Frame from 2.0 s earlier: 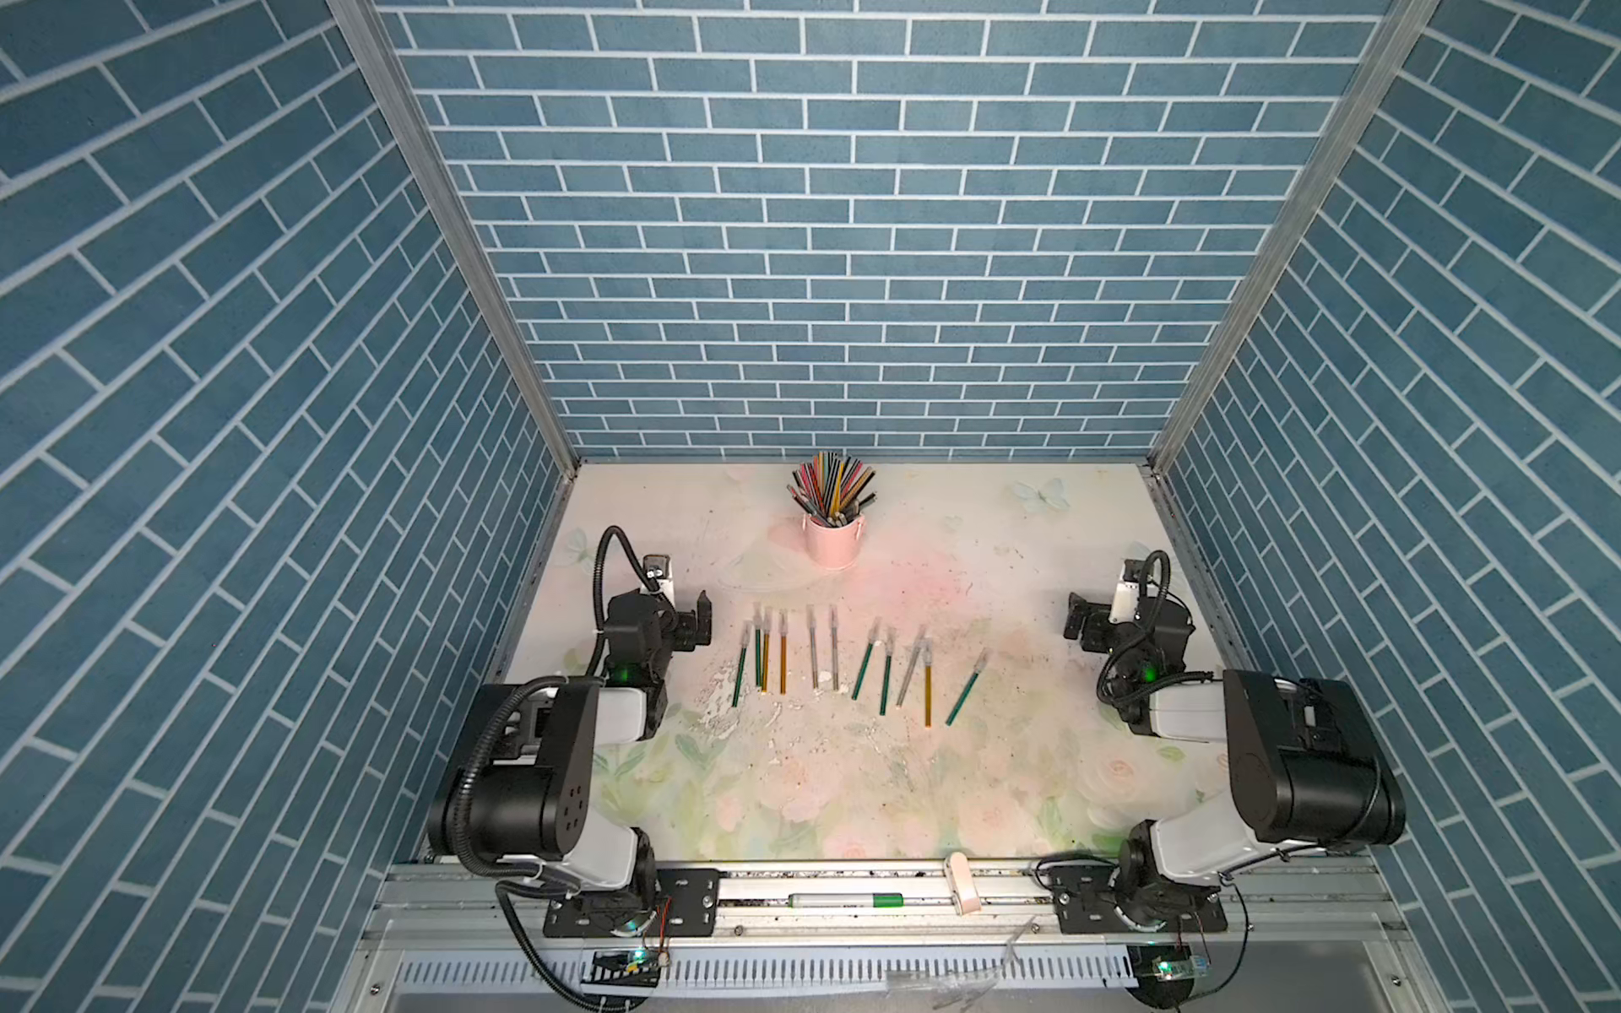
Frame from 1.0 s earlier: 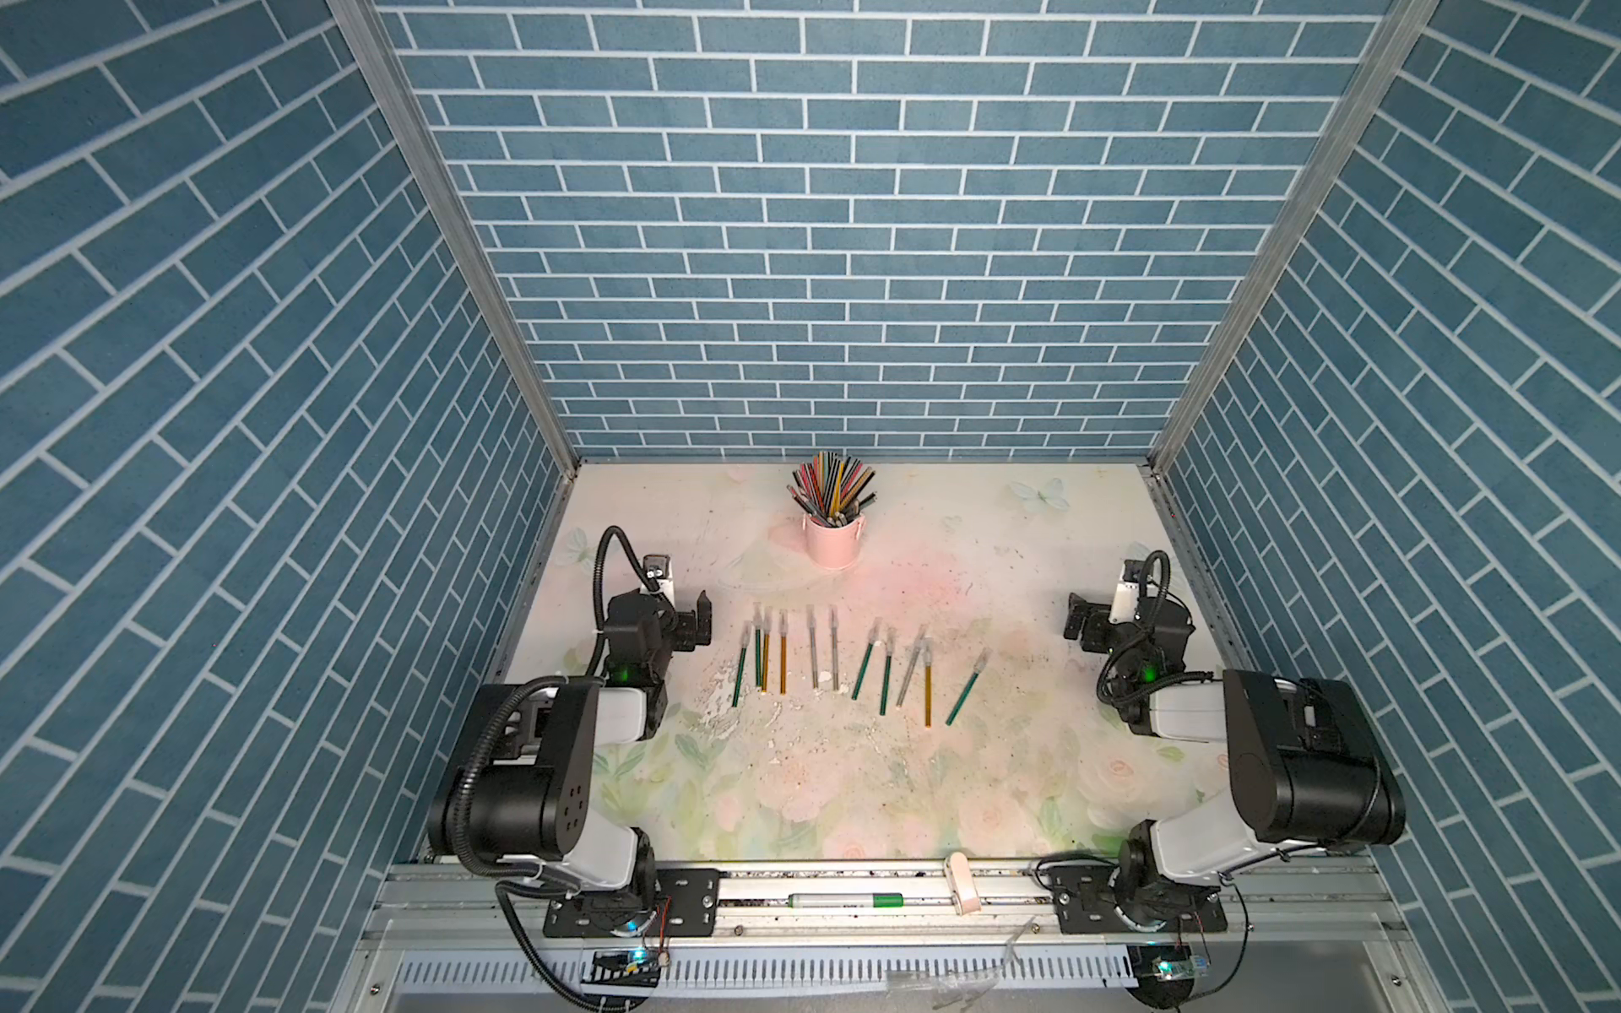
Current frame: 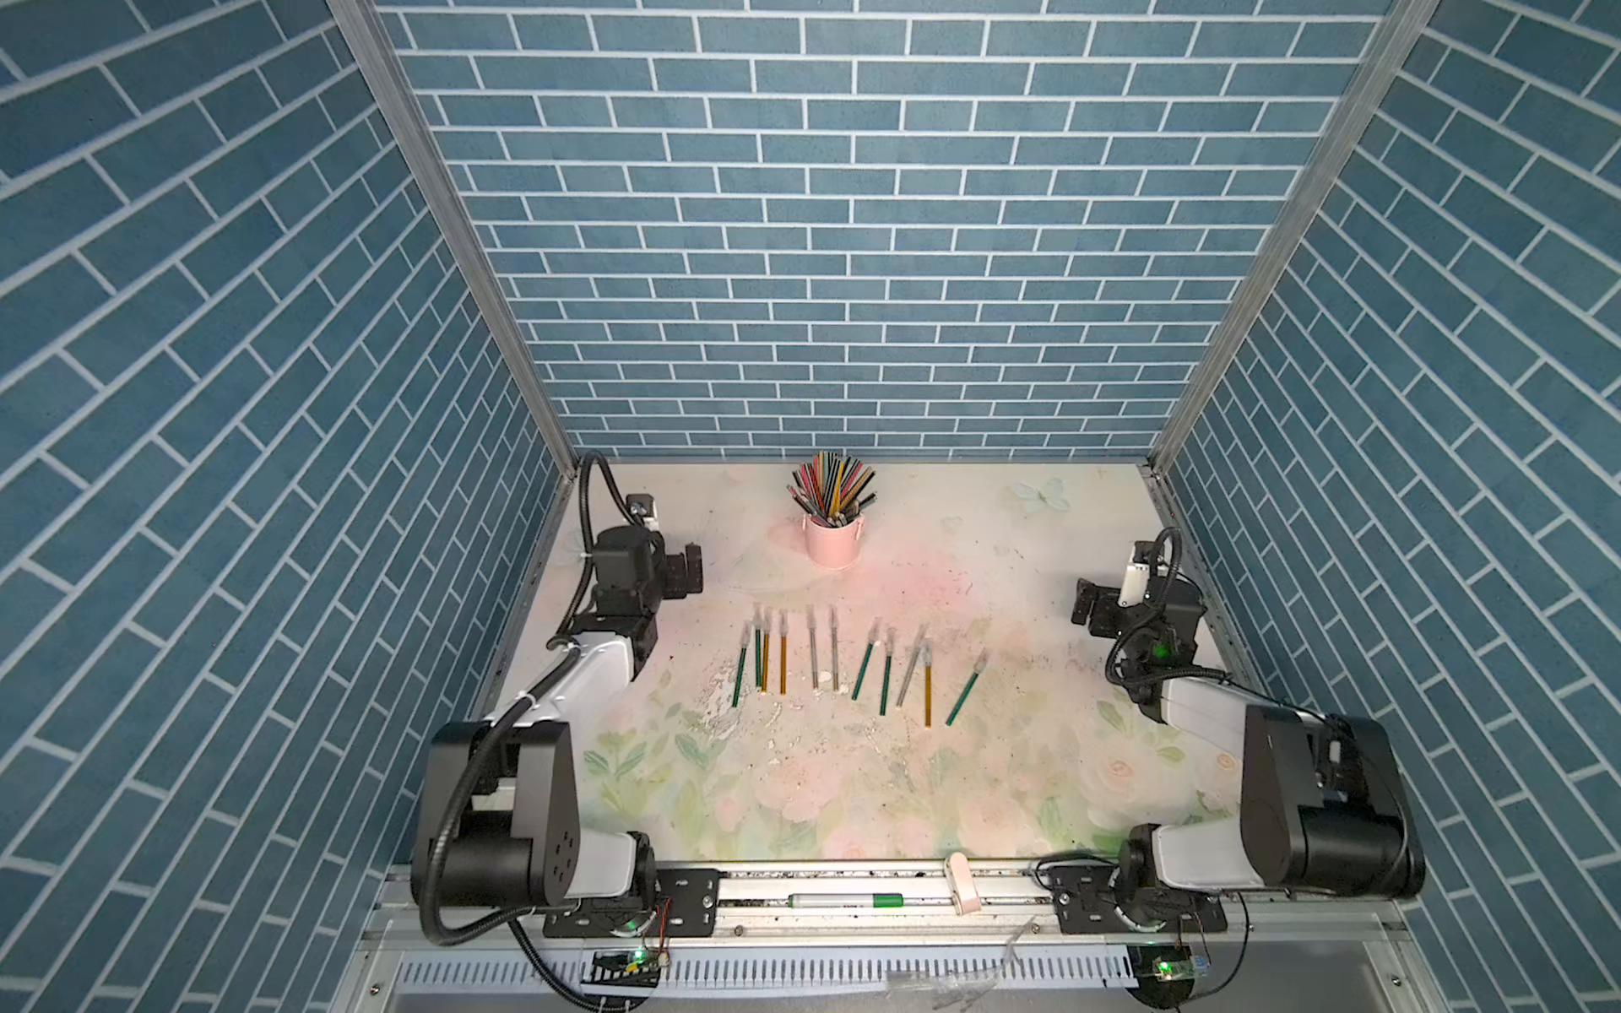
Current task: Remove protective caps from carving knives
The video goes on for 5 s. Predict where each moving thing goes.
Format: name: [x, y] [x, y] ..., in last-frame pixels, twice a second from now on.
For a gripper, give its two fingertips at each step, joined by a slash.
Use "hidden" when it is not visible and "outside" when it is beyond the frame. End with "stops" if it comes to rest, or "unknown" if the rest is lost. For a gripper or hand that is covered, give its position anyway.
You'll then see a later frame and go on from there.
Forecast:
left gripper: [694, 550]/[694, 585] [681, 529]/[689, 570] [760, 539]/[765, 582] [892, 562]/[884, 600] [985, 595]/[970, 633] [1012, 644]/[991, 676] [1008, 666]/[982, 694] [1006, 668]/[981, 694] [995, 679]/[968, 694] [986, 694]/[957, 689] [975, 695]/[957, 688]
right gripper: [1079, 585]/[1077, 623] [1099, 539]/[1094, 580] [1082, 552]/[1084, 590] [1069, 570]/[1079, 603] [1069, 575]/[1079, 608] stops

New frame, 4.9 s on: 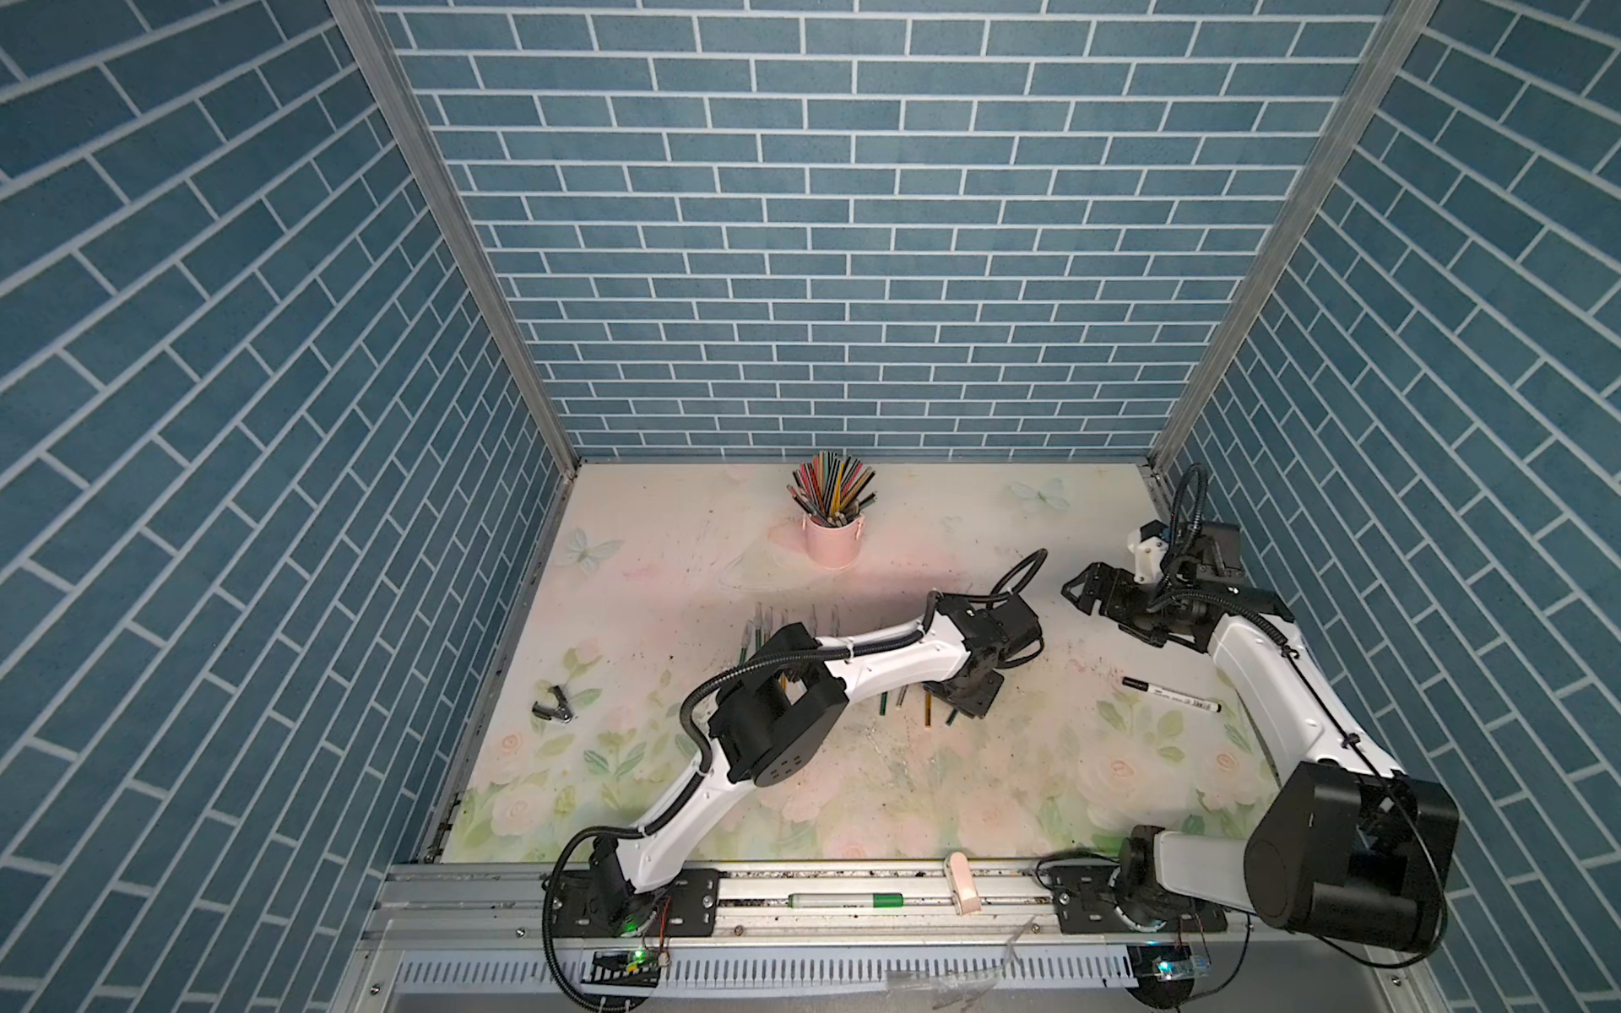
green carving knife: [965, 691] [960, 689] [960, 680] [964, 655] [977, 636] [988, 631] [994, 629] [995, 626] [994, 624] stops
left gripper: [978, 696]/[957, 689] [965, 691]/[955, 686] [965, 684]/[955, 679] [969, 660]/[959, 655] [982, 641]/[972, 636] [993, 636]/[983, 631] [999, 634]/[989, 629] [1000, 631]/[990, 626] [999, 629]/[989, 624] stops
right gripper: [1064, 585]/[1084, 613] [1064, 588]/[1084, 615] [1058, 589]/[1082, 615] [1052, 590]/[1080, 615] [1037, 584]/[1071, 613] [1011, 582]/[1038, 609] [1006, 587]/[1017, 598] [1006, 588]/[1011, 595] [1002, 584]/[1007, 592] [997, 576]/[1002, 584] [994, 571]/[999, 578]

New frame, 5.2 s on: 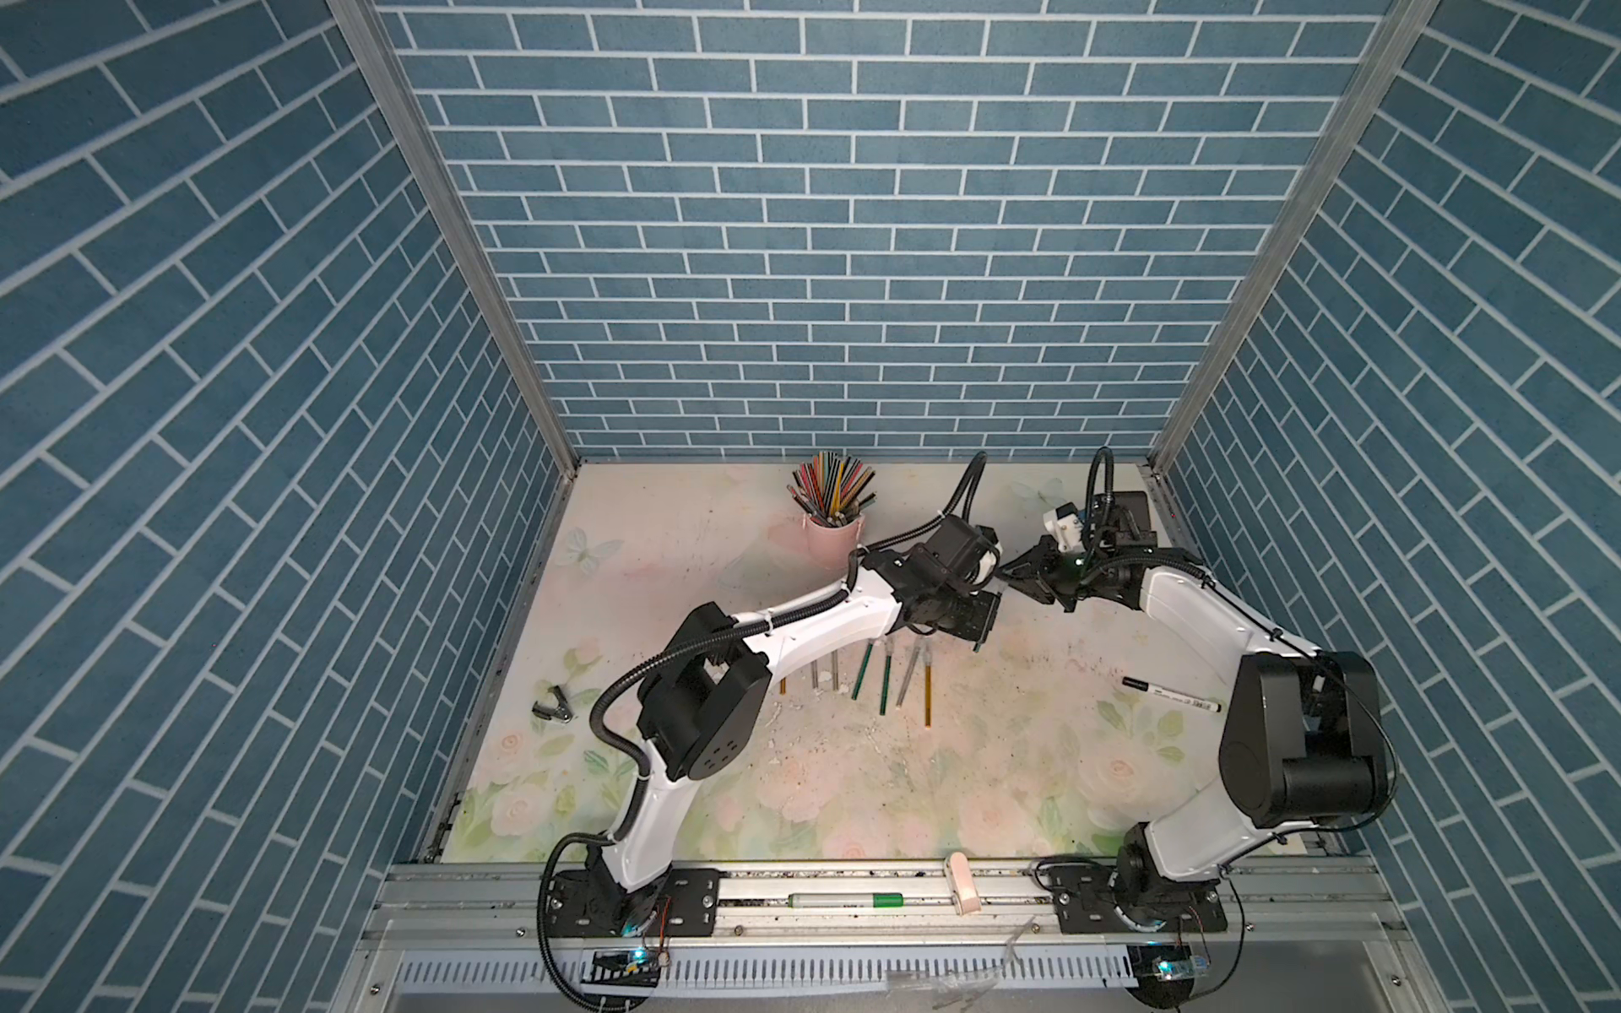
green carving knife: [988, 613] [980, 670] [977, 660] [973, 648] [975, 646] [976, 642] [977, 638] [987, 639] [991, 645] [1004, 654] [1027, 663]
clear protective cap: [998, 575] hidden hidden hidden [1031, 646] [1040, 646] stops
left gripper: [993, 618]/[983, 613] [987, 667]/[977, 662] [984, 658]/[974, 653] [978, 648]/[968, 643] [980, 646]/[970, 641] [981, 643]/[970, 638] [982, 639]/[972, 636] [992, 642]/[982, 639] [996, 648]/[986, 645] stops
right gripper: [993, 570]/[998, 577] [1023, 532]/[1028, 540] [1040, 583]/[1046, 591] [1038, 617]/[1045, 625] [1034, 623]/[1053, 633] [1036, 620]/[1067, 637] [1034, 620]/[1083, 641] [1045, 624]/[1102, 651] [1054, 631]/[1109, 660] stops

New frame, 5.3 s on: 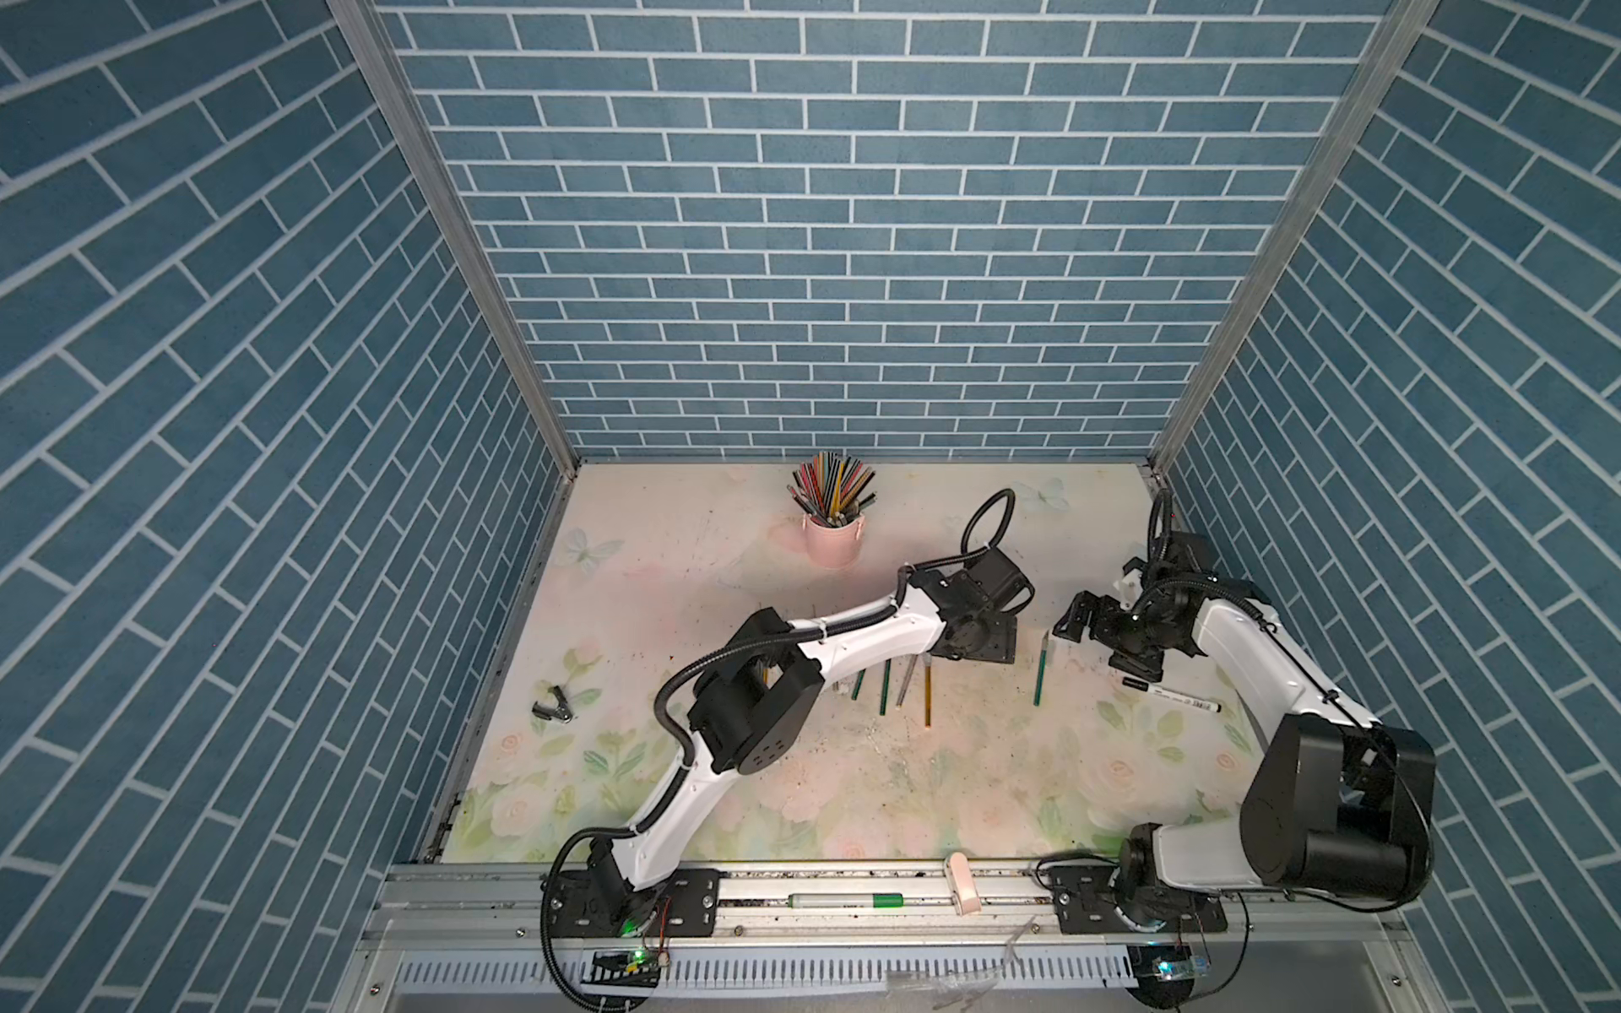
gold carving knife: [927, 686] [927, 686] [927, 686] [927, 686] [927, 686] [927, 686] [942, 686] [985, 658] stops
left gripper: [1011, 653]/[980, 651] [979, 681]/[942, 674] [958, 696]/[918, 687] [945, 694]/[912, 689] [936, 692]/[919, 689] [932, 691]/[922, 689] [947, 689]/[937, 687] [990, 661]/[980, 658] stops
right gripper: [1054, 633]/[1112, 664] [1052, 620]/[1107, 652] [1050, 613]/[1102, 645] [1049, 610]/[1099, 643] [1049, 609]/[1097, 640] [1049, 608]/[1097, 638] [1049, 608]/[1097, 640] [1041, 600]/[1077, 633] [1017, 603]/[1039, 622] [1004, 607]/[1014, 616] [1004, 602]/[1009, 610]

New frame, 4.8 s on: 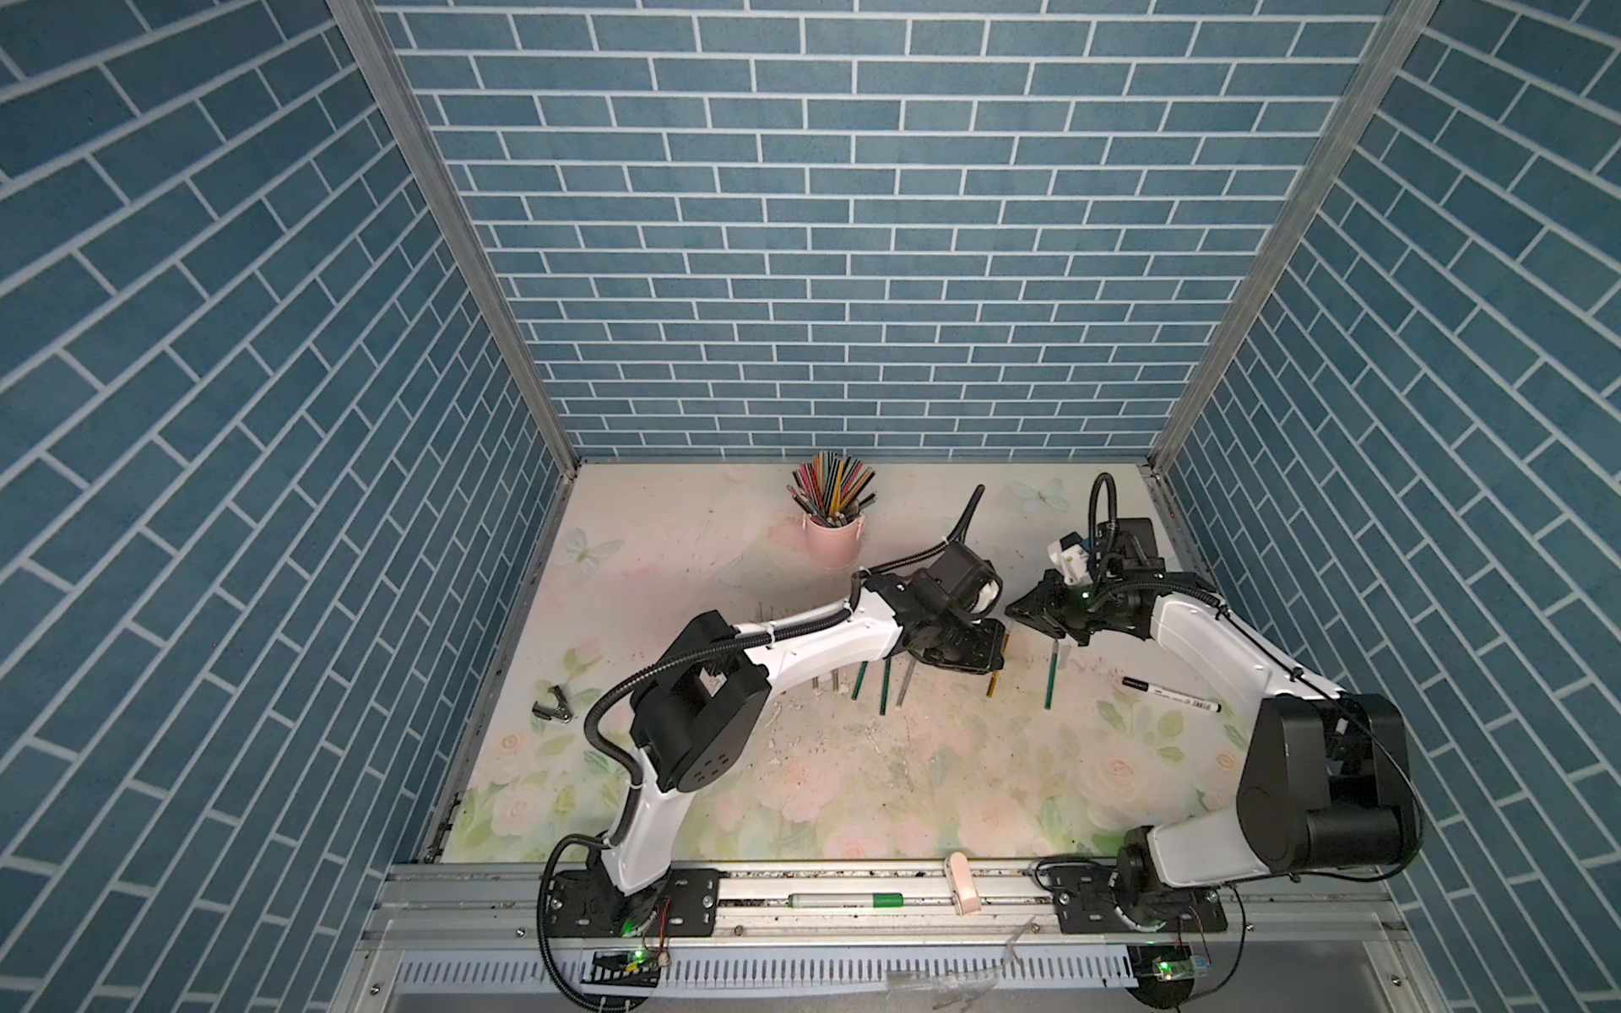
gold carving knife: [998, 656] [989, 660] [972, 661] [956, 658] [963, 648] [966, 647] [971, 653] [975, 665] [977, 670] [991, 674] [1008, 678]
left gripper: [1003, 658]/[993, 656] [994, 662]/[984, 660] [977, 664]/[967, 660] [961, 661]/[951, 656] [968, 650]/[958, 645] [971, 649]/[961, 644] [976, 656]/[966, 652] [980, 667]/[970, 665] [983, 671]/[970, 669] [990, 673]/[964, 670] [989, 664]/[954, 660]
right gripper: [1006, 610]/[1011, 618] [1002, 590]/[1007, 598] [1008, 598]/[1013, 605] [1017, 620]/[1024, 628] [1010, 628]/[1035, 639] [1013, 623]/[1061, 644] [1032, 618]/[1082, 643] [1049, 624]/[1100, 655] stops

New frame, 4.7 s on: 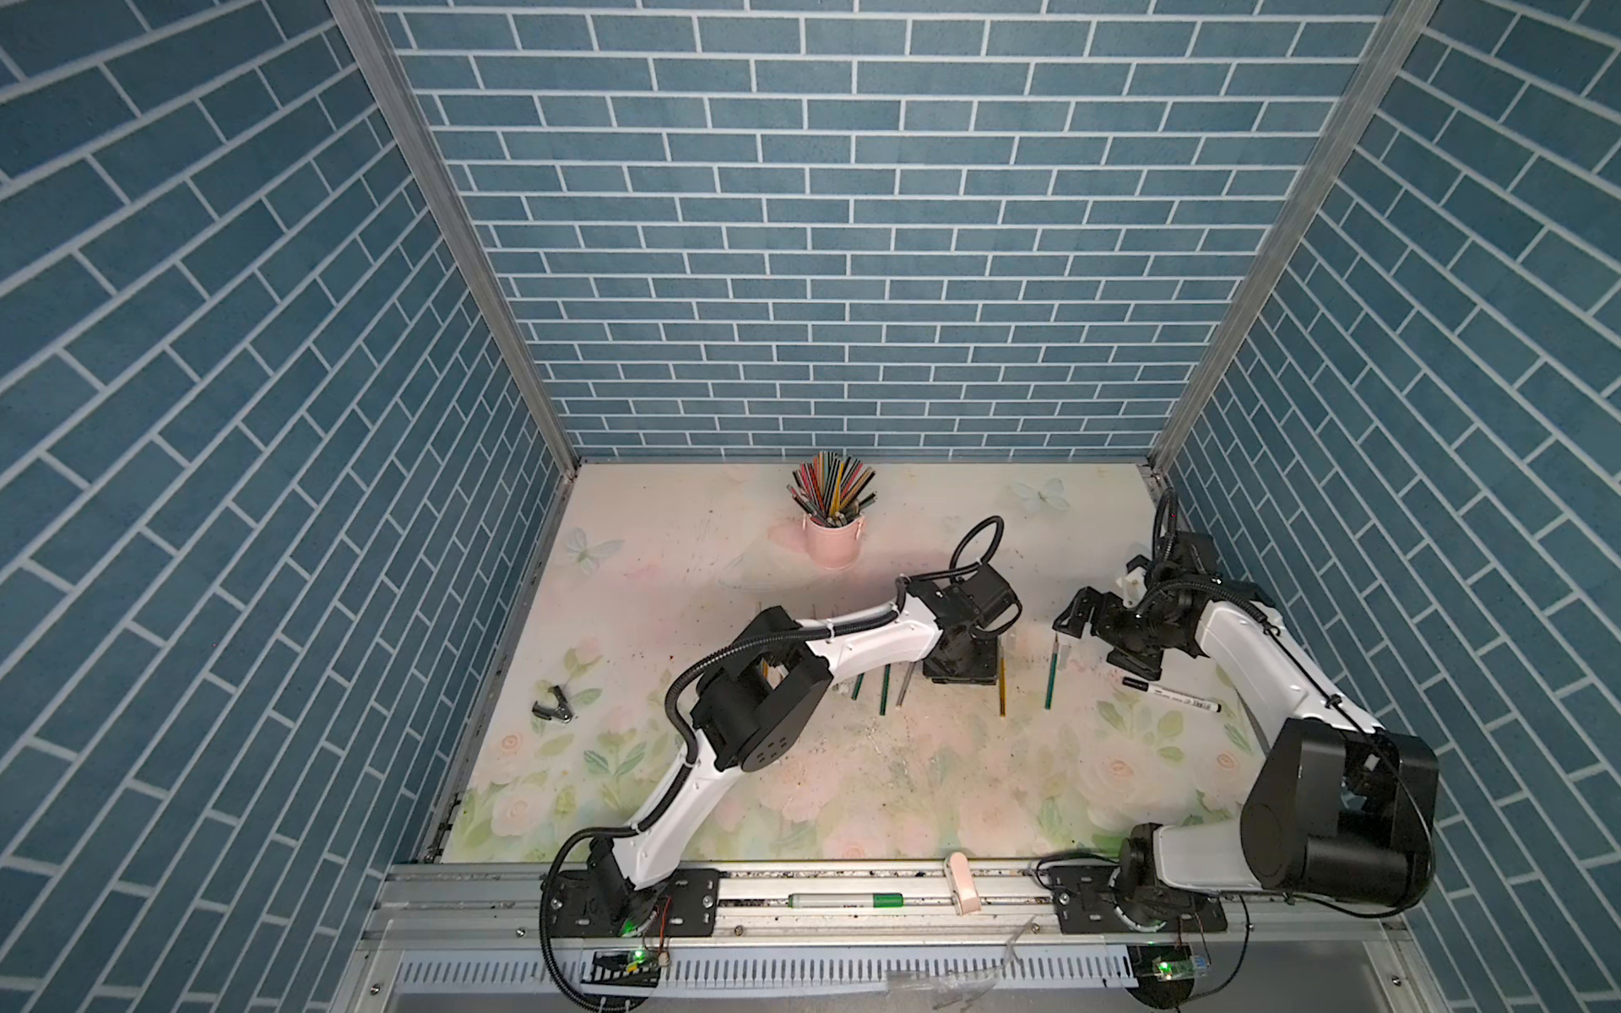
silver carving knife: [909, 669] [909, 669] [909, 669] [909, 669] [913, 668] [931, 663] [950, 658] stops
left gripper: [993, 674]/[960, 671] [979, 664]/[943, 658] [939, 676]/[902, 666] [927, 678]/[900, 669] [920, 672]/[908, 667] [938, 667]/[926, 662] [956, 661]/[945, 656] stops
right gripper: [1054, 626]/[1109, 661] [1048, 624]/[1100, 660] [1044, 618]/[1091, 653] [1044, 617]/[1089, 650] [1039, 614]/[1081, 644] [1015, 610]/[1051, 636] [992, 605]/[1022, 629] [975, 607]/[995, 626] [969, 610]/[978, 621] [964, 606]/[971, 614] [960, 600]/[965, 608]

